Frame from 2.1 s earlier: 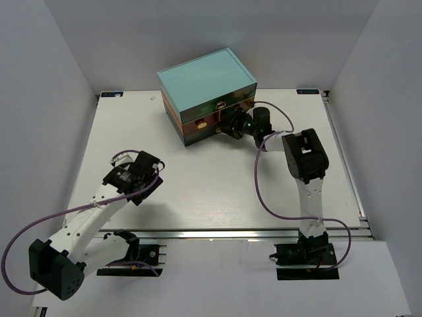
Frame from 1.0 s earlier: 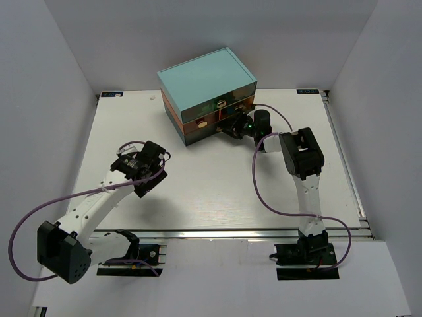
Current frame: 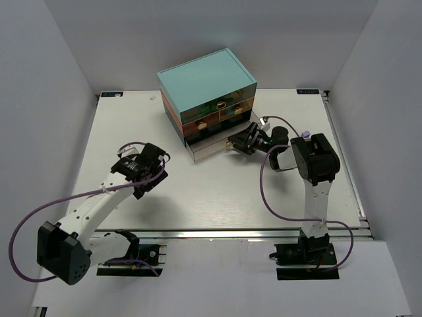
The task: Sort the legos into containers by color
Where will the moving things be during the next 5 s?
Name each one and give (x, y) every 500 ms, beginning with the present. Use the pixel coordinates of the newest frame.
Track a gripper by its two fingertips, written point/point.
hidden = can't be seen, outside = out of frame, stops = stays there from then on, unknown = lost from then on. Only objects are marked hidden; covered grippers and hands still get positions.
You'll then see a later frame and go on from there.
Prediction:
purple lego brick: hidden hidden (130, 174) (130, 174) hidden hidden (213, 140) (217, 139) stops
purple lego brick: (305, 135) hidden hidden (305, 135) (305, 135) (305, 135) (305, 135) (305, 135) (305, 135) hidden (280, 124)
robot's left gripper: (143, 191)/(159, 178) (128, 186)/(144, 174) (118, 183)/(134, 173) (125, 174)/(131, 170) (166, 138)/(172, 136) (212, 122)/(220, 123) (206, 125)/(216, 128) (212, 126)/(213, 126) (174, 142)/(190, 140) (166, 164)/(181, 160) (165, 166)/(181, 161)
robot's right gripper: (228, 138)/(233, 145) (236, 143)/(246, 139) (265, 143)/(271, 137) (275, 131)/(282, 125) (303, 113)/(303, 113) (308, 115)/(308, 115) (306, 118)/(314, 117) (308, 124)/(321, 122) (303, 135)/(317, 129) (301, 141)/(309, 136) (289, 133)/(293, 129)

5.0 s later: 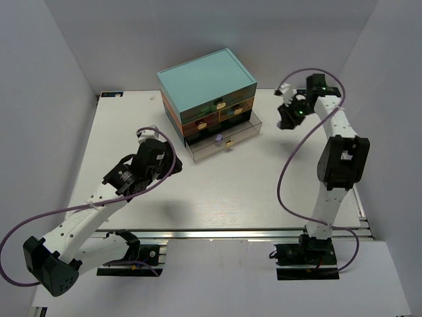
clear drawer with gold handle: (223, 137) (223, 137) (223, 137) (223, 137) (221, 134) (216, 127) stops
purple lego brick: (280, 124) (241, 124) (226, 135) (226, 133) (225, 130) hidden hidden hidden hidden hidden hidden
robot's left gripper: (165, 167)/(181, 162) (161, 170)/(177, 163) (157, 173)/(173, 166) (157, 174)/(173, 166) (154, 175)/(170, 166) (154, 176)/(169, 168) (153, 177)/(167, 168) (161, 173)/(176, 166) (153, 176)/(166, 167) (152, 181)/(165, 171) (153, 183)/(166, 173)
robot's right gripper: (280, 128)/(284, 123) (234, 122)/(238, 117) (225, 129)/(229, 122) (240, 154)/(240, 154) (232, 147)/(231, 145) (228, 145)/(225, 127) (232, 141)/(232, 140) (234, 141)/(234, 141) (228, 149)/(228, 140) (225, 144)/(225, 128) (233, 152)/(233, 138)

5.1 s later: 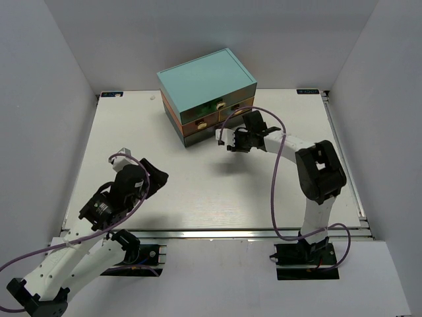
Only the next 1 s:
robot's left gripper: (154, 183)/(167, 174) (162, 173)/(177, 167) (176, 163)/(195, 160)
robot's right gripper: (234, 148)/(234, 142) (246, 129)/(249, 126) (255, 131)/(272, 122)

